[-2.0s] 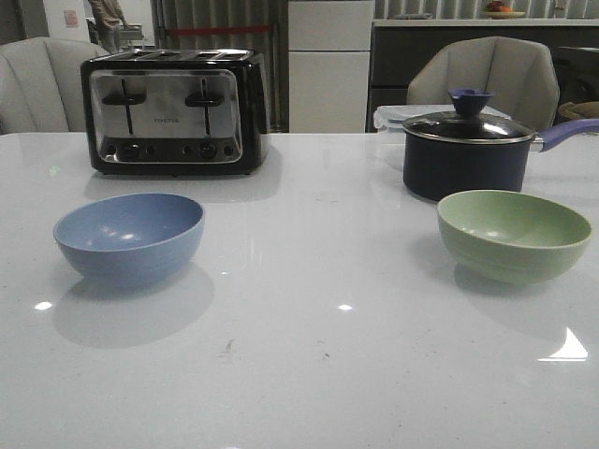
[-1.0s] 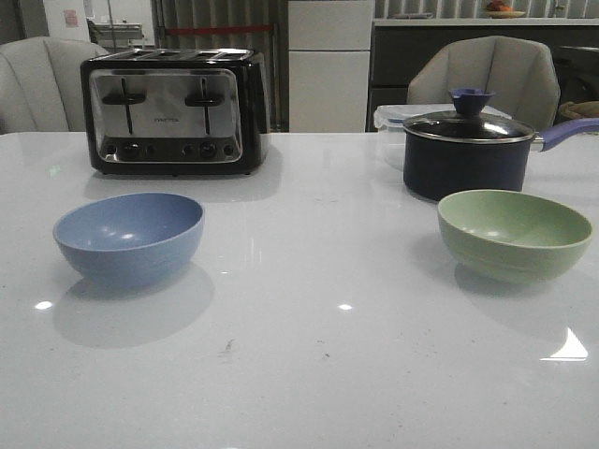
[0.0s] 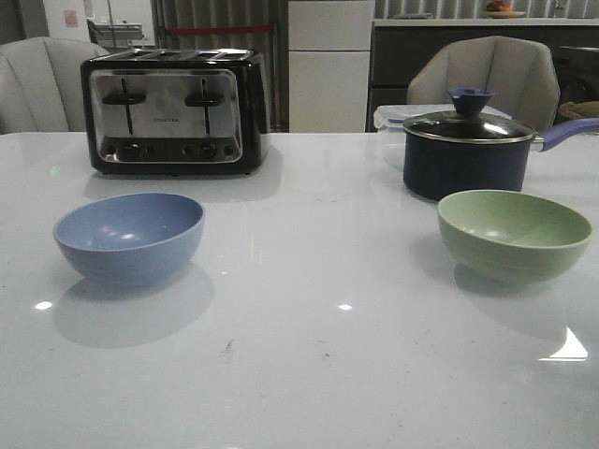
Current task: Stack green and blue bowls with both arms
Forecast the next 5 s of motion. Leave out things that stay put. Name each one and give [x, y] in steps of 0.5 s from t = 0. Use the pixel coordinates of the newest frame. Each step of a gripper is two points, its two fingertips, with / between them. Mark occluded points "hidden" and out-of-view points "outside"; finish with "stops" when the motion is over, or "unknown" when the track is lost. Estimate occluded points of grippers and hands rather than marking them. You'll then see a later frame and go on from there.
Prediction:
green bowl: [515, 237] [515, 237] [515, 237] [515, 237] [515, 237] [476, 205] [376, 230] [306, 284] [305, 296] stops
robot's right gripper: outside outside outside [586, 211]/outside [558, 239]/[595, 245] [556, 221]/[576, 224] [394, 218]/[411, 217] [355, 284]/[372, 281] [342, 242]/[378, 237] [425, 132]/[467, 128] [597, 112]/outside

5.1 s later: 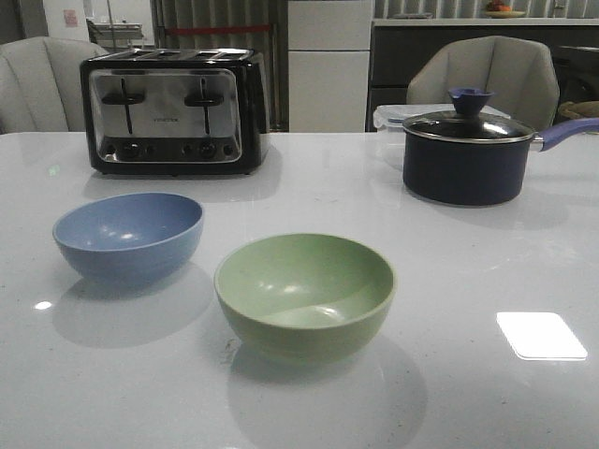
blue bowl: [129, 239] [129, 239] [126, 232] [120, 220] [115, 208] [165, 172] [266, 199] [302, 250] [302, 258] [301, 267] [301, 268]
robot's left gripper: outside outside [27, 205]/[86, 206] [61, 248]/[110, 247] [76, 241]/[88, 241] [96, 148]/[108, 148] [240, 189]/[251, 192] [253, 230]/[265, 233] [245, 247]/[276, 255] [209, 109]/[256, 115] outside/[12, 60]

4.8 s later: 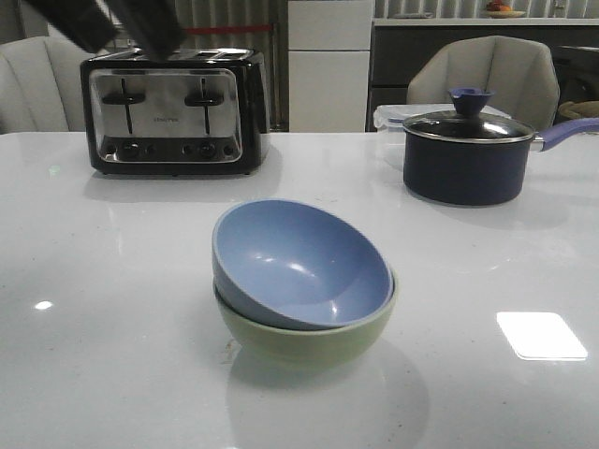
robot's left gripper: [109, 56]/[157, 62] outside outside outside outside outside outside outside stops

